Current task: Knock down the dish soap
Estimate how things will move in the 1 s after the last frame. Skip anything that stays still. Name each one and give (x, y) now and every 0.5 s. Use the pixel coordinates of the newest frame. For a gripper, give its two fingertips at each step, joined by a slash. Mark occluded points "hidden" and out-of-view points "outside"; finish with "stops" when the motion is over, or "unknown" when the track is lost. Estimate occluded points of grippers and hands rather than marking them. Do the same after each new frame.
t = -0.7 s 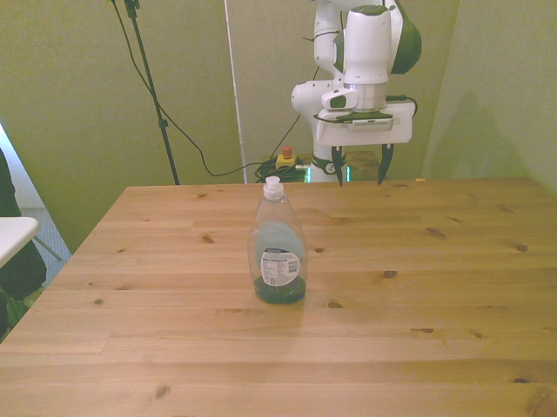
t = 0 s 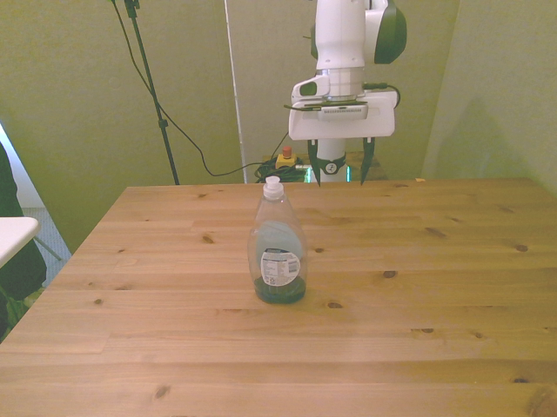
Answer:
robot gripper: (319, 186)/(362, 185) (289, 197)/(315, 197) (274, 219)/(279, 219)

